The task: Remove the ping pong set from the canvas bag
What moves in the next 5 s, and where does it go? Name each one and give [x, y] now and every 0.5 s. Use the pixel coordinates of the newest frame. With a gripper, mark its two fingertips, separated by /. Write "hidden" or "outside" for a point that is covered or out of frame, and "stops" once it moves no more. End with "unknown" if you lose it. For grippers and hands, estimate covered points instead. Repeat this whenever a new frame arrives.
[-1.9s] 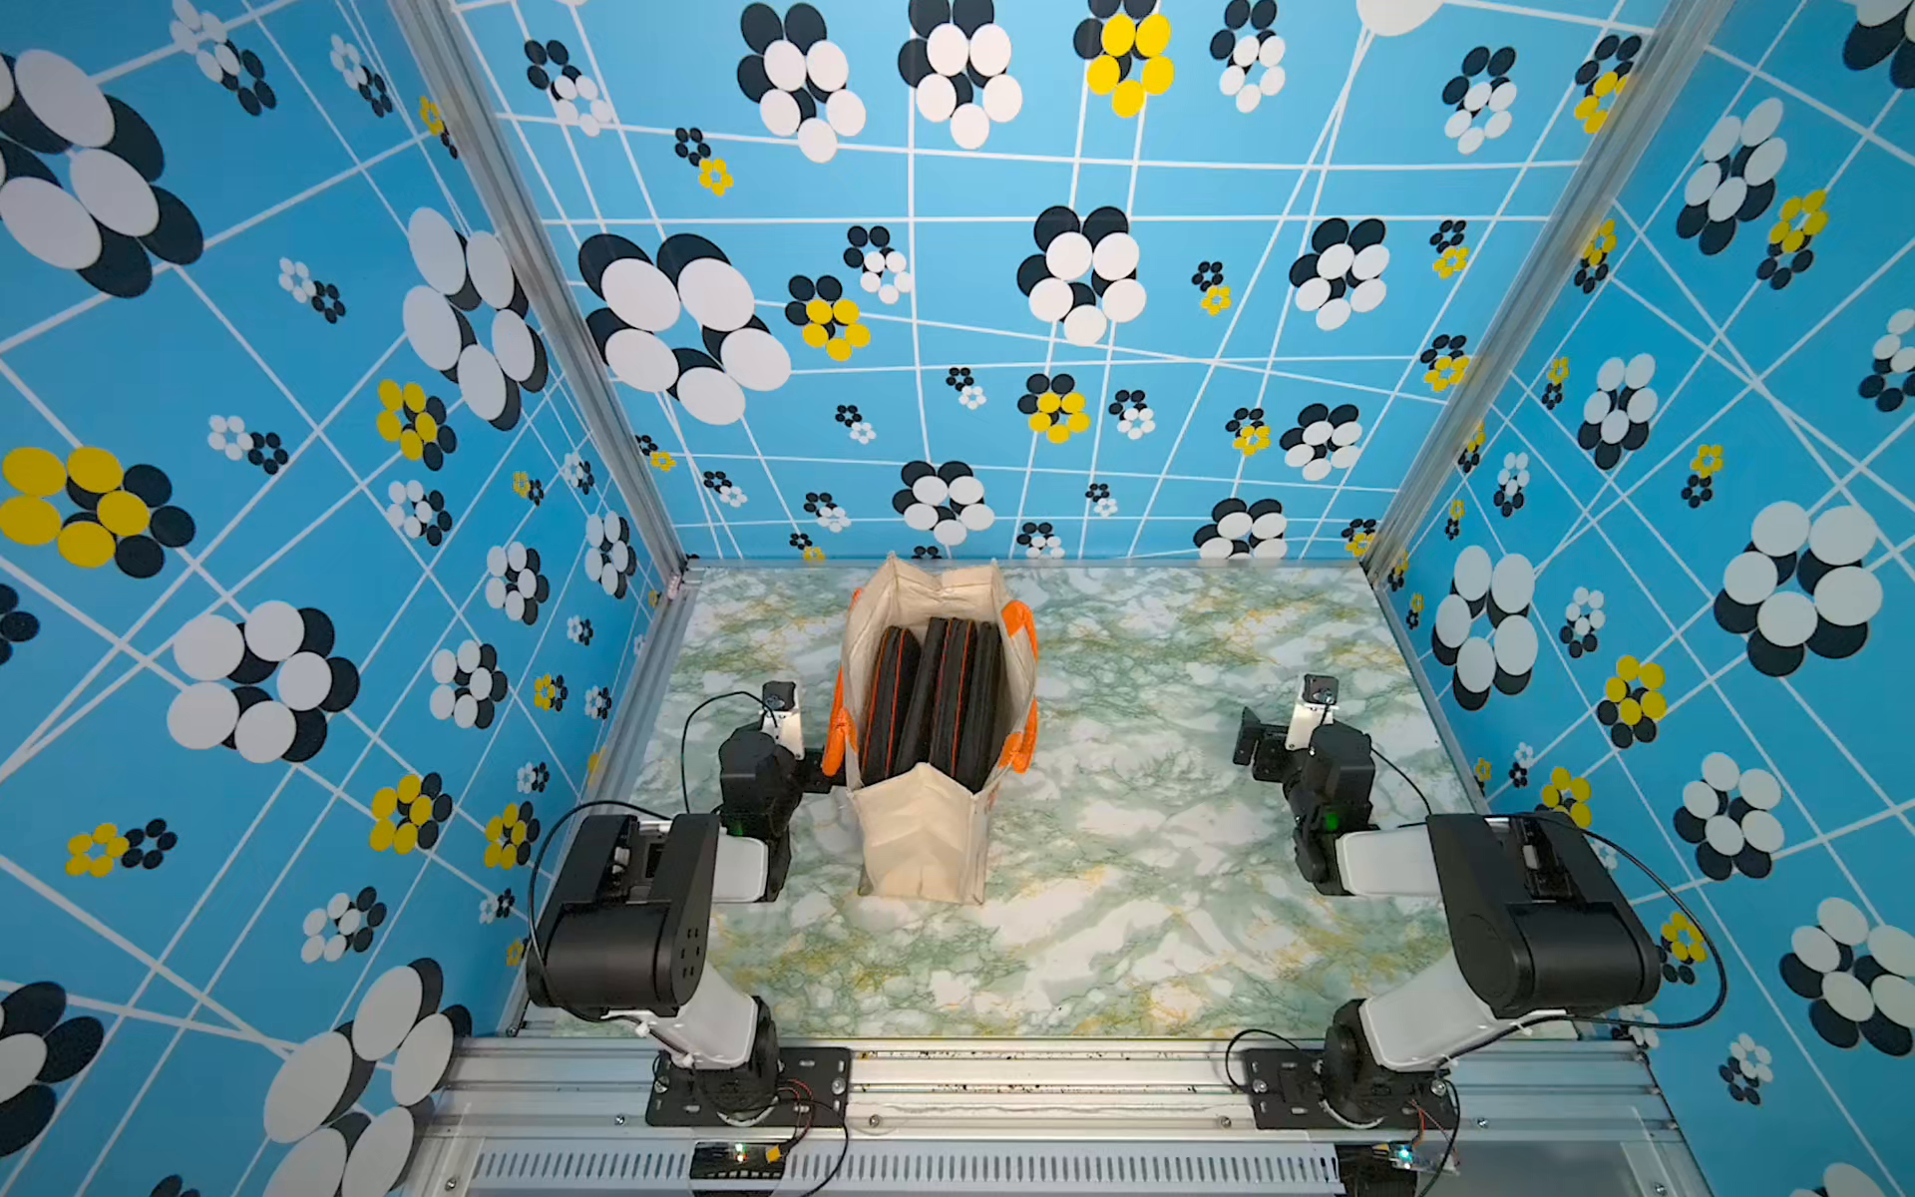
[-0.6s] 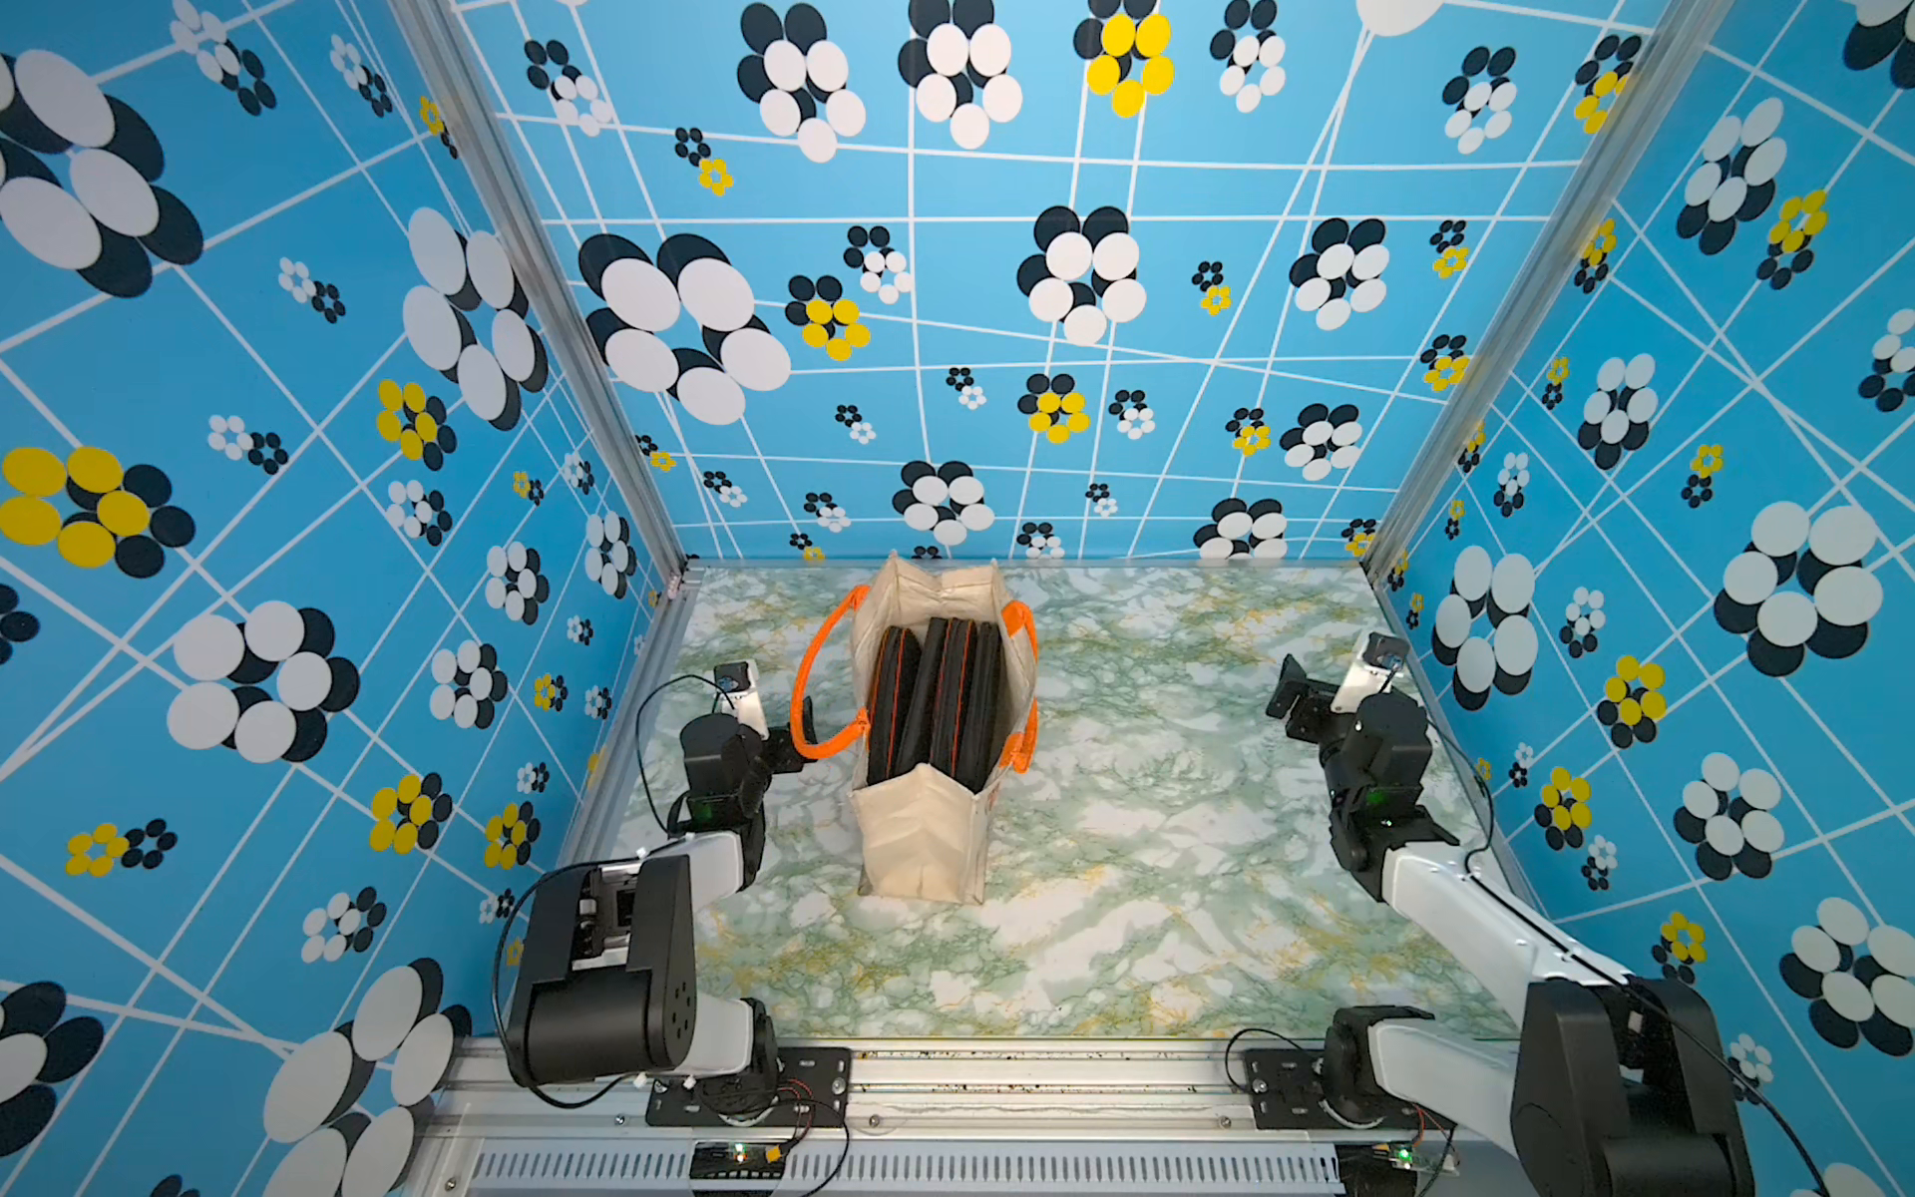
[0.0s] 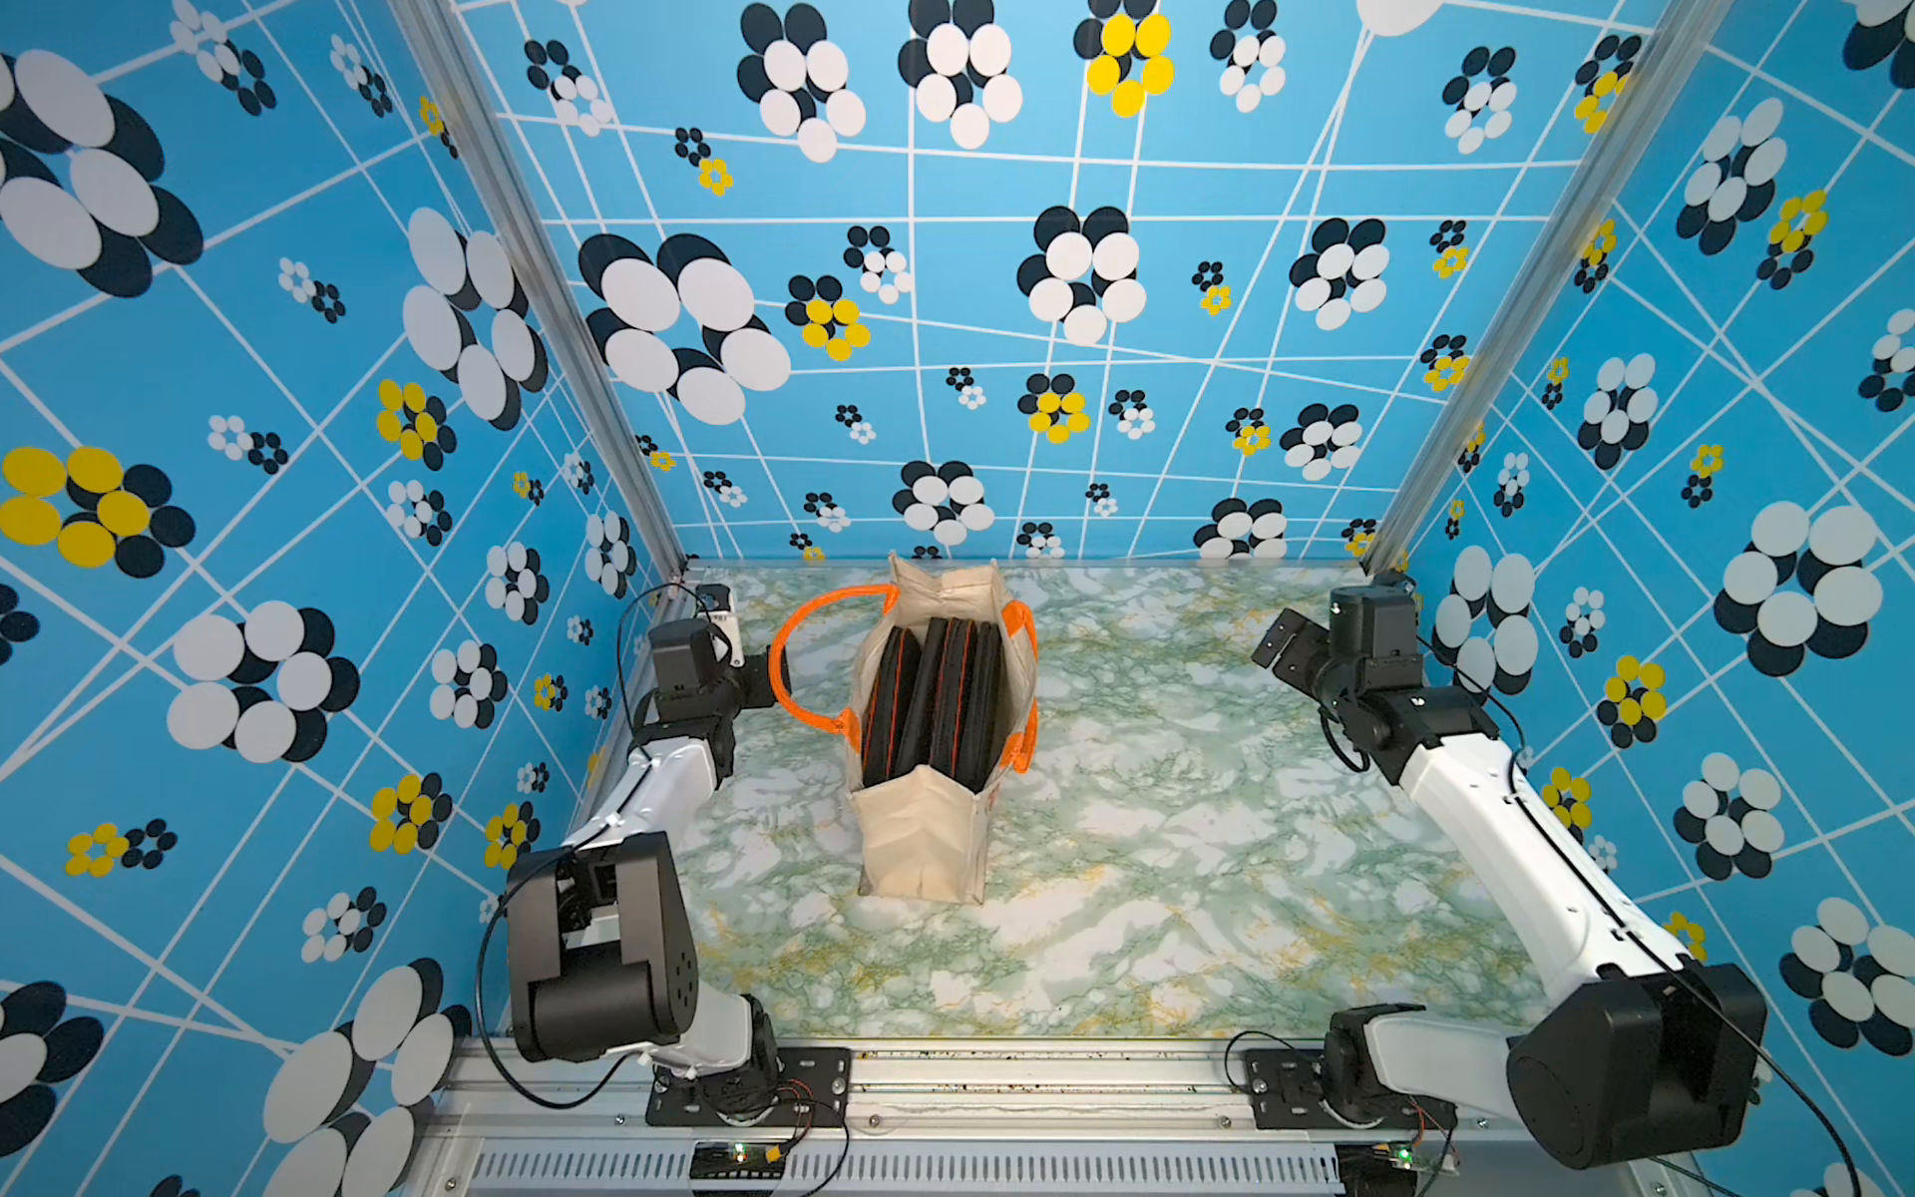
blue-trimmed paddle case: [981, 703] [981, 703] [981, 703] [981, 703] [982, 704] [985, 706] [985, 706] [987, 697] [985, 673] [974, 606] [1012, 583]
left gripper: [781, 670]/[781, 694] [730, 661]/[733, 691] [812, 628]/[808, 659] [859, 618]/[850, 646] [860, 640]/[853, 657] [868, 652]/[865, 661] [868, 652]/[865, 661] [862, 652]/[859, 661] [853, 652]/[850, 661] [840, 650]/[837, 659] [833, 648]/[830, 657]
right gripper: [1278, 625]/[1260, 661] [1155, 572]/[1146, 610] [1013, 605]/[1009, 644] [934, 636]/[938, 674] [953, 656]/[968, 686] [972, 667]/[996, 683] [969, 679]/[994, 688] [972, 670]/[985, 673] [976, 625]/[987, 628] [978, 568]/[985, 581] [1031, 546]/[1036, 561]

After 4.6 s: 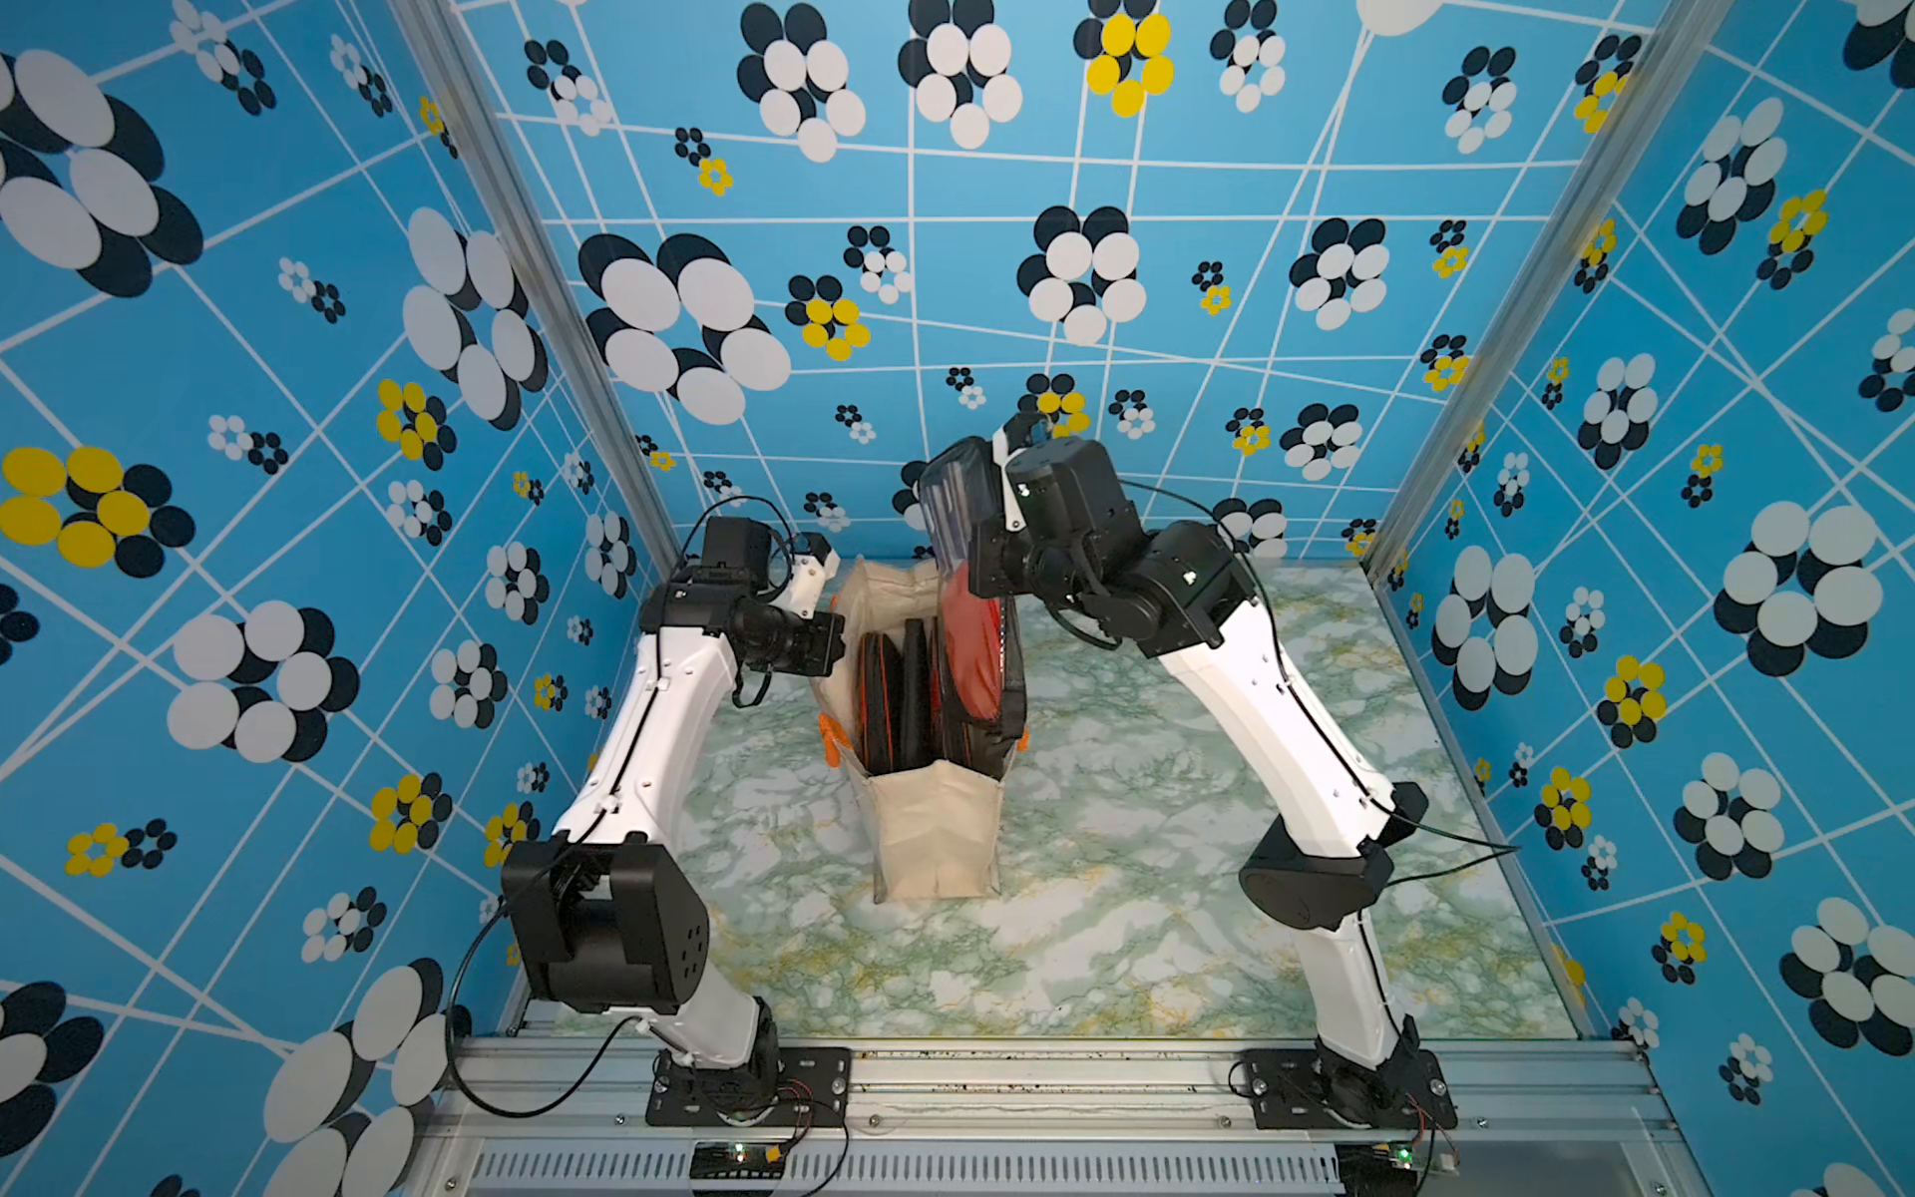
blue-trimmed paddle case: [972, 593] [1022, 581] [1071, 570] [1095, 569] [1092, 593] [1087, 615] [1090, 624] stops
right gripper: [978, 557]/[985, 572] [1044, 544]/[1049, 558] [1110, 531]/[1113, 544] [1143, 533]/[1146, 545] [1143, 558]/[1146, 570] [1143, 581]/[1147, 594] [1148, 584]/[1155, 607] [1153, 563]/[1165, 598] [1068, 523]/[1083, 551] [967, 554]/[982, 581] [916, 604]/[936, 625]

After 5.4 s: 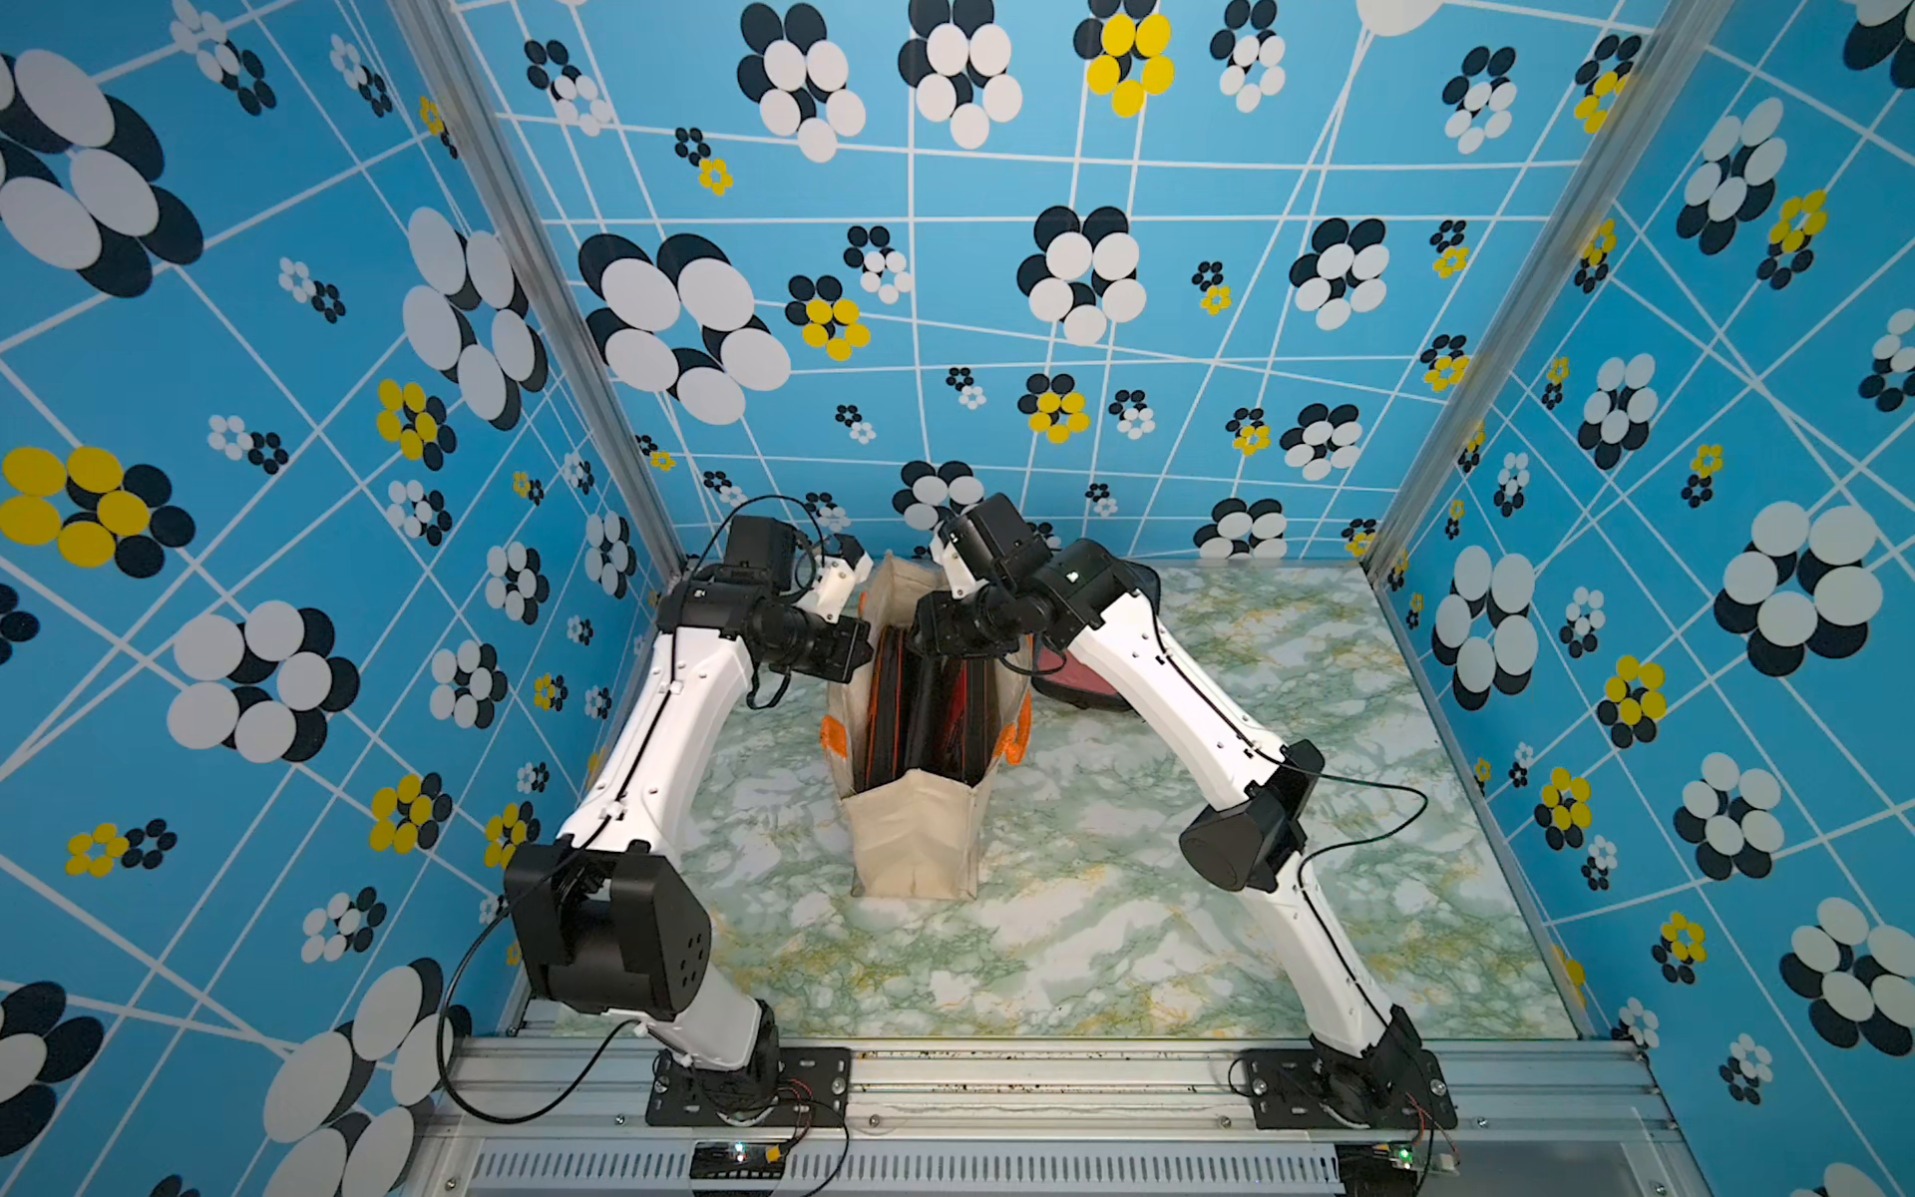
red ping pong case with balls: [883, 706] [892, 709] [899, 709] [901, 711] [902, 712] [905, 710] [906, 707] [922, 688] [942, 663] [999, 593] [1067, 537]
black-trimmed clear paddle case: [919, 697] [930, 700] [940, 703] [943, 703] [944, 705] [949, 705] [957, 703] [965, 701] [969, 700] [949, 702] [939, 703]
right gripper: [910, 634]/[937, 649] [922, 649]/[948, 664] [936, 656]/[963, 671] [914, 660]/[943, 675] [897, 669]/[927, 683] [898, 678]/[923, 690] [903, 687]/[919, 694] [919, 660]/[932, 668] [939, 629]/[951, 638] [1002, 567]/[1012, 580] [1075, 519]/[1084, 534]

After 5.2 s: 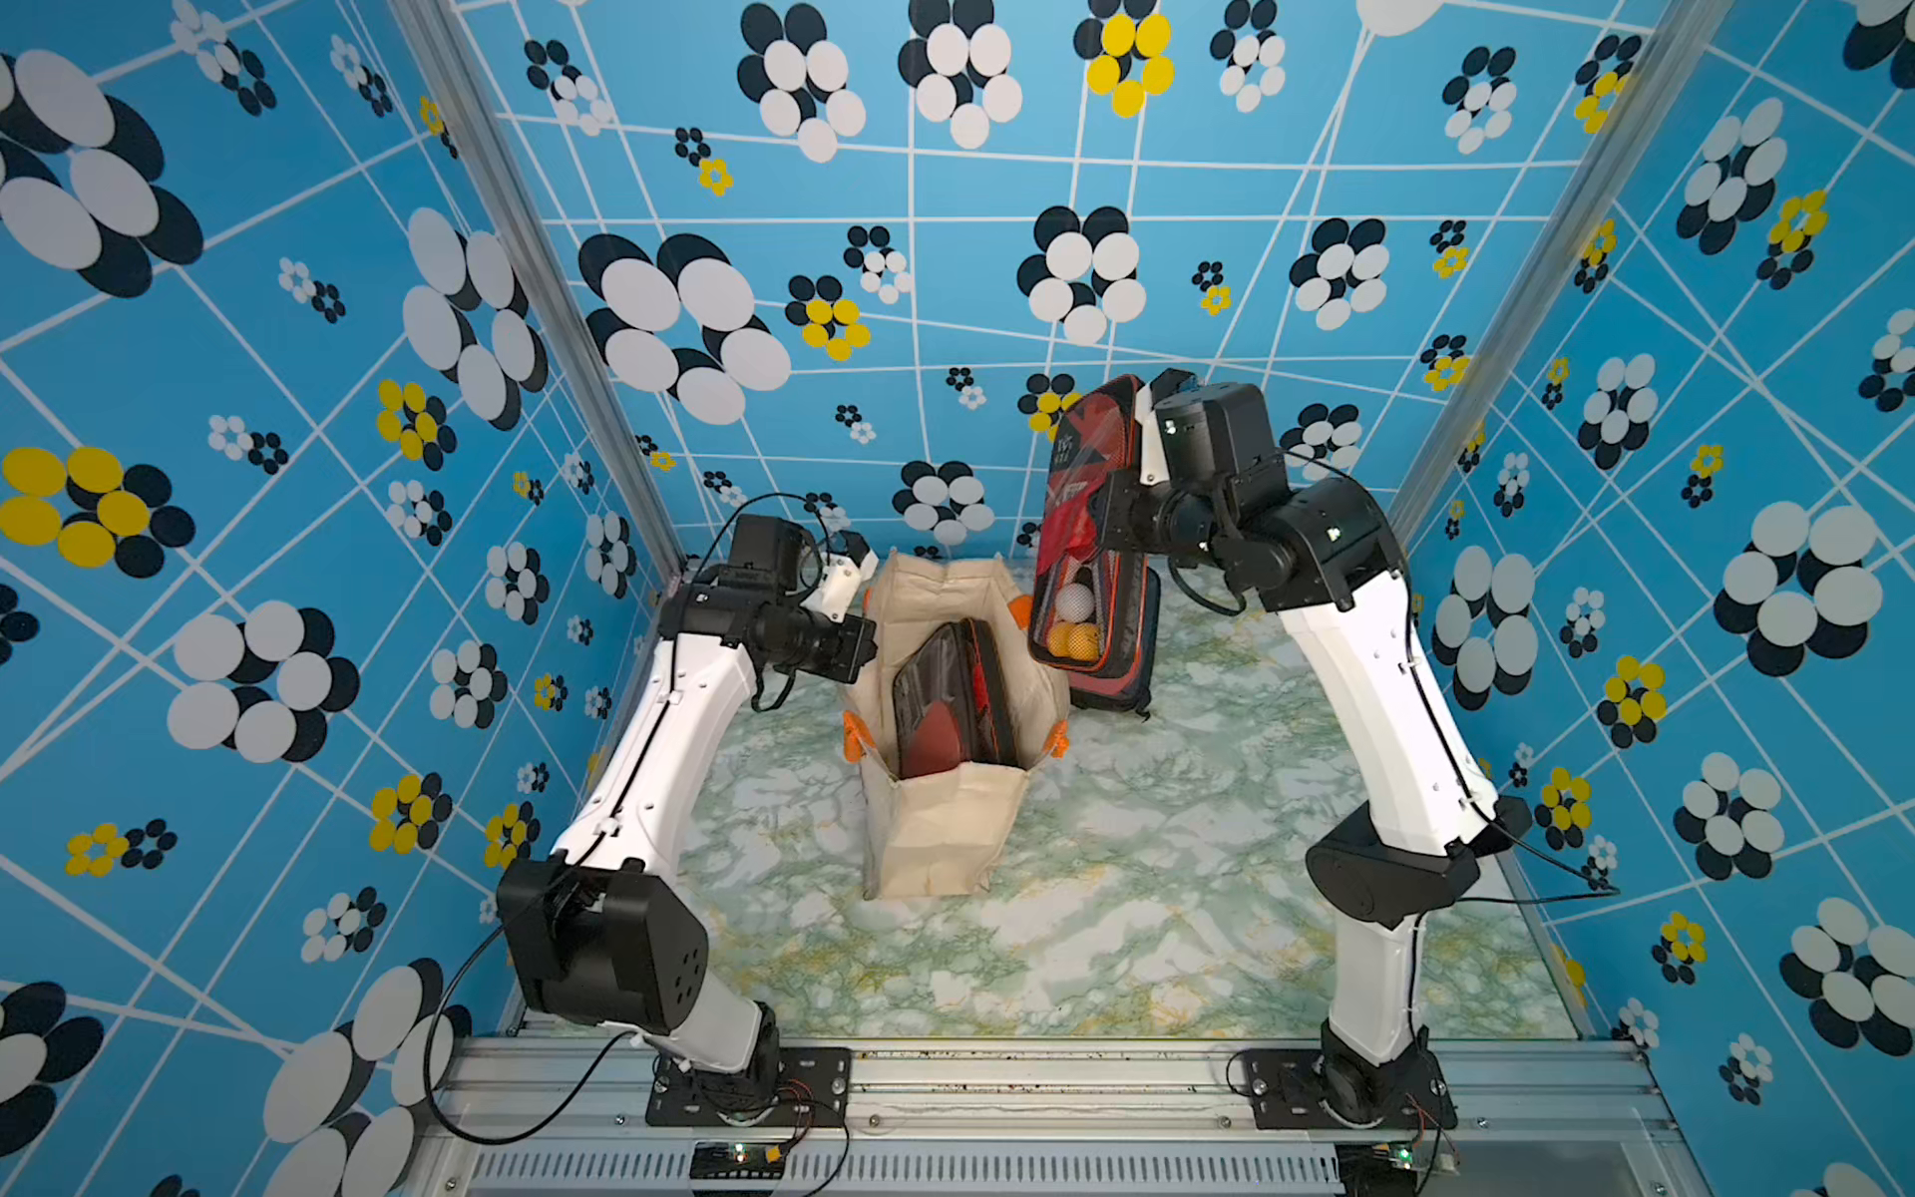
red ping pong case with balls: [1089, 524] [1176, 529] [1224, 579] [1247, 599] [1237, 620] [1227, 622] [1227, 627] [1229, 638] stops
right gripper: [1098, 509]/[1107, 524] [1191, 503]/[1197, 518] [1255, 547]/[1261, 560] [1295, 572]/[1298, 584] [1288, 593]/[1291, 605] [1281, 596]/[1284, 608] [1284, 593]/[1289, 613] [1293, 585]/[1301, 621] [1291, 588]/[1302, 627] [1235, 557]/[1249, 587] [1138, 545]/[1151, 576]

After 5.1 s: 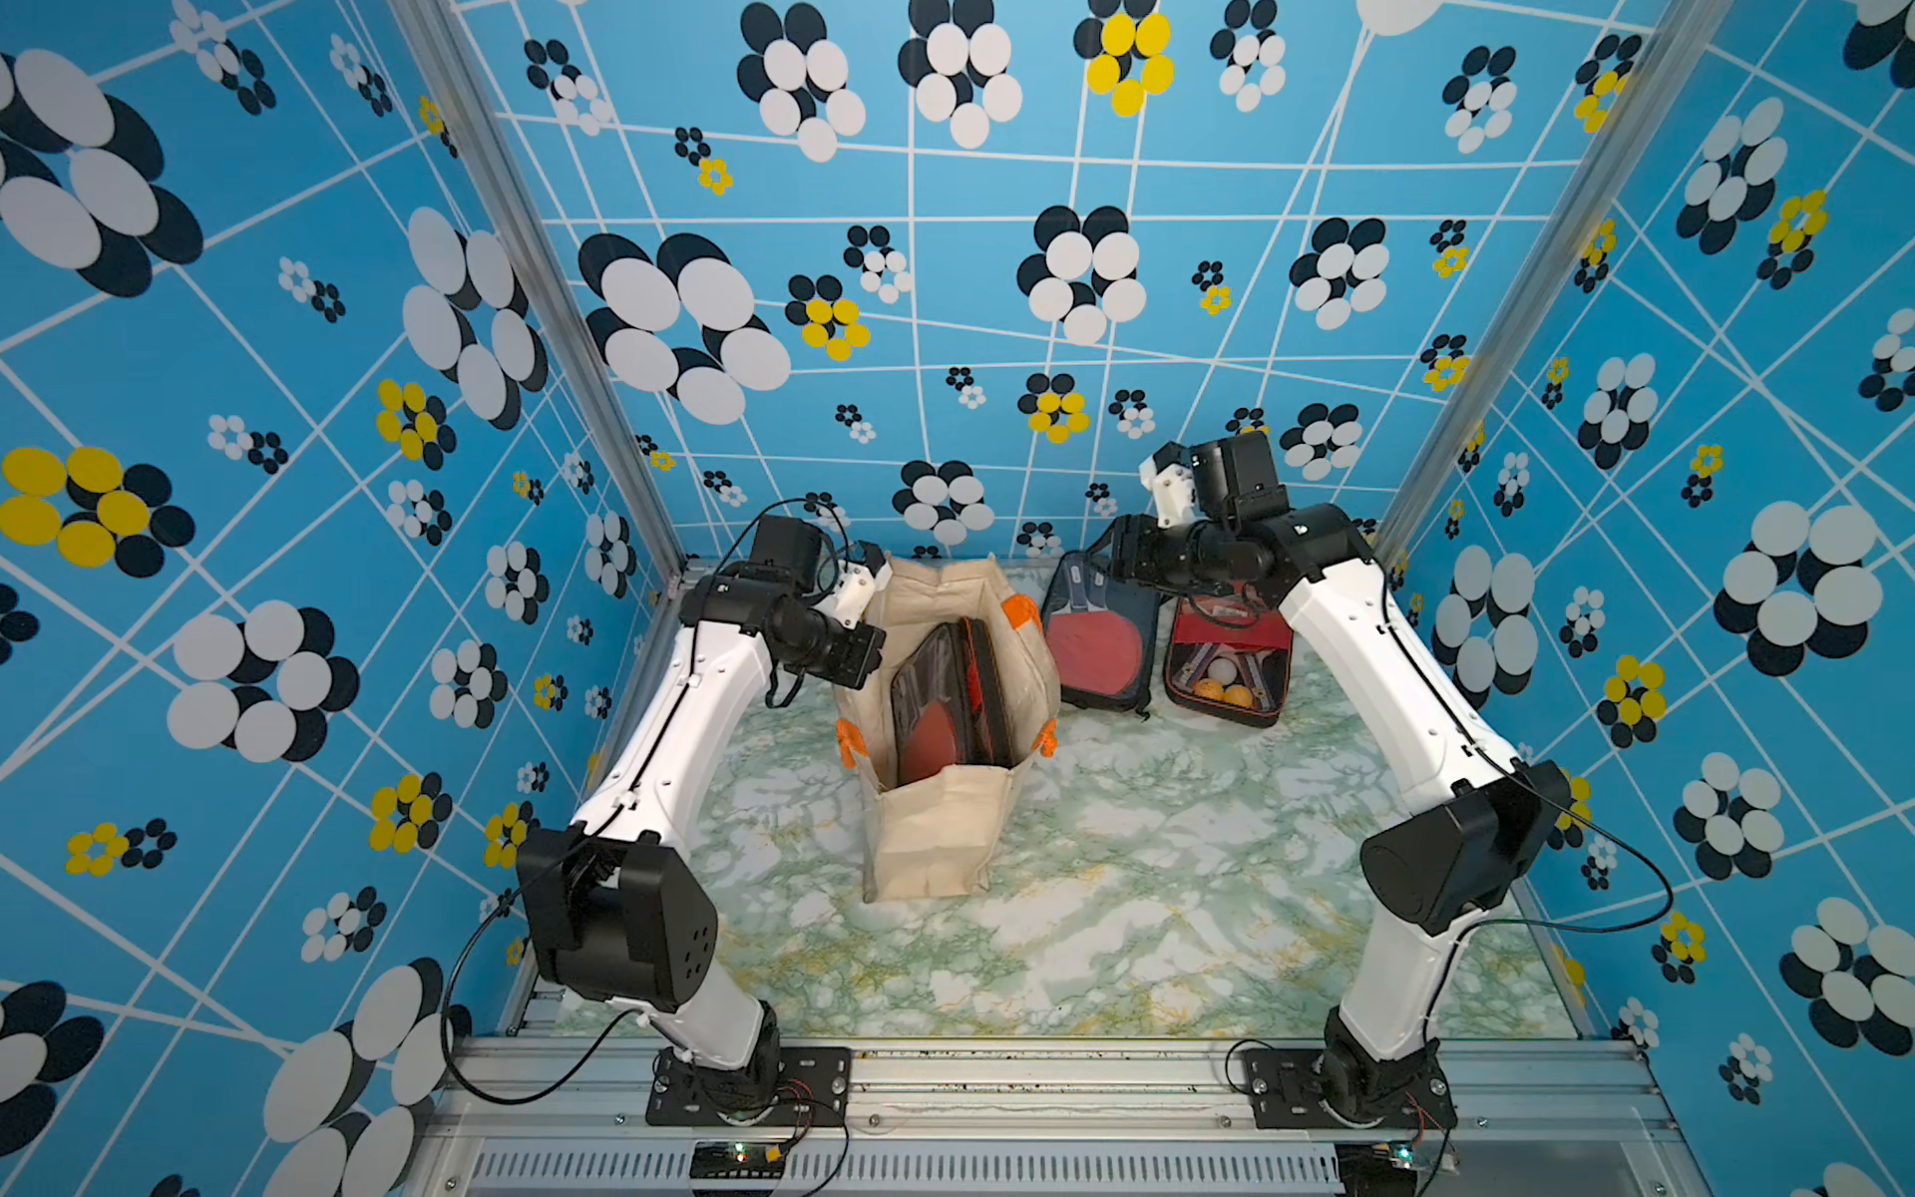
black-trimmed clear paddle case: [934, 703] [940, 706] [943, 706] [943, 706] [945, 704] [941, 703] [930, 703] [930, 701] [933, 692] [937, 672] [944, 652]
right gripper: [1110, 545]/[1122, 578] [999, 577]/[1018, 607] [958, 619]/[985, 642] [962, 653]/[995, 665] [946, 666]/[981, 682] [930, 673]/[965, 691] [913, 673]/[946, 691] [910, 689]/[941, 705] [920, 701]/[939, 712] [933, 677]/[946, 686] [939, 649]/[952, 658]

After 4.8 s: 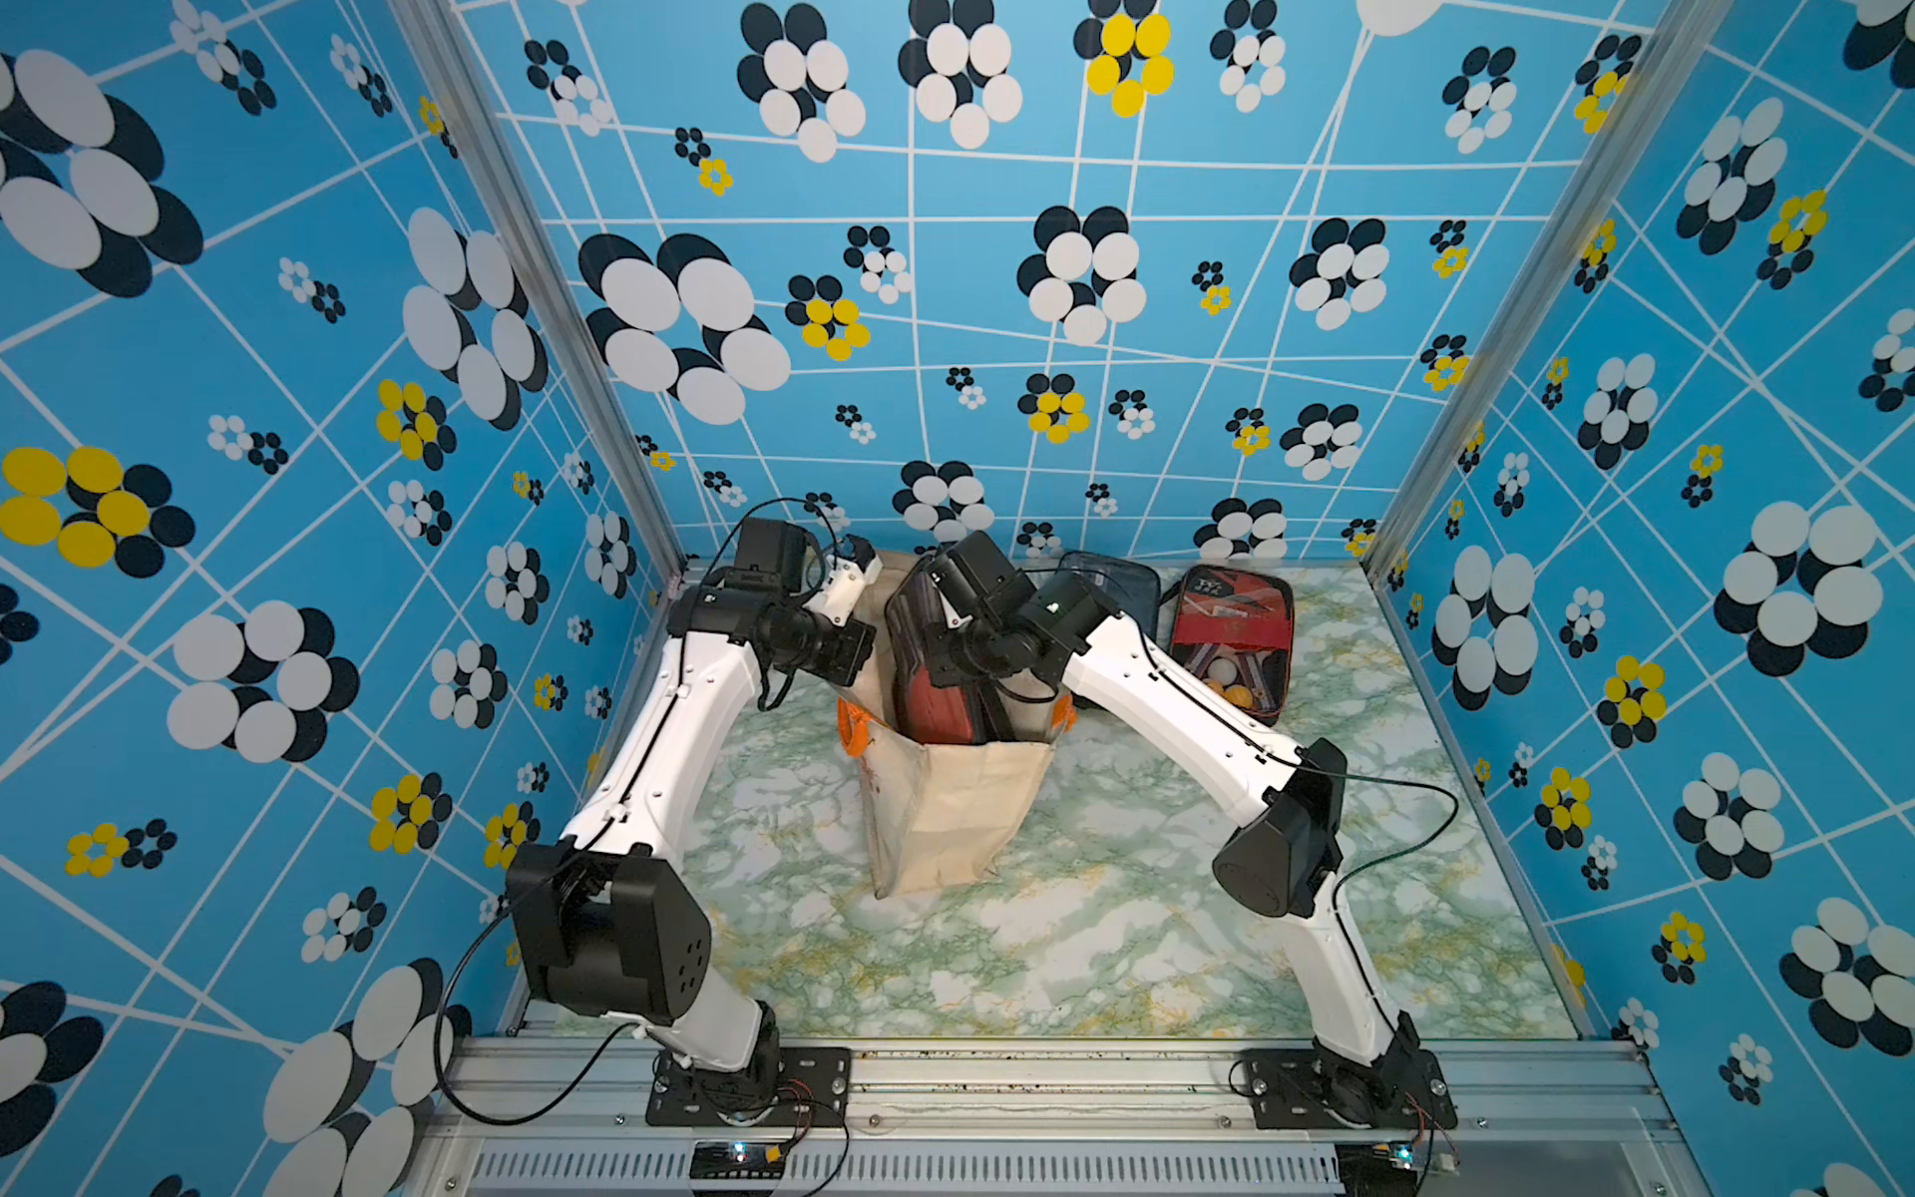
beige canvas bag with orange handles: [952, 718] [946, 717] [936, 714] [925, 713] stops
black-trimmed clear paddle case: [939, 658] [949, 639] [986, 594] [1044, 536] [1092, 587] [1111, 654] [1106, 703] [1101, 751] [1090, 791] [1077, 806] [1074, 808]
dark case with red paddle: [976, 700] [969, 699] [956, 695] [943, 692] stops
left gripper: [865, 655]/[862, 664] [859, 652]/[856, 661] [850, 651]/[847, 660] [838, 647]/[835, 656] [827, 641]/[825, 650] [825, 638]/[822, 647] [830, 639]/[827, 648] stops
right gripper: [939, 655]/[952, 664] [946, 633]/[958, 642] [986, 592]/[998, 602] [1046, 552]/[1056, 564] [1092, 593]/[1101, 605] [1109, 646]/[1118, 658] [1108, 685]/[1116, 697] [1107, 725]/[1113, 737] [1098, 760]/[1104, 772] [1089, 773]/[1095, 785] [1088, 773]/[1094, 789]

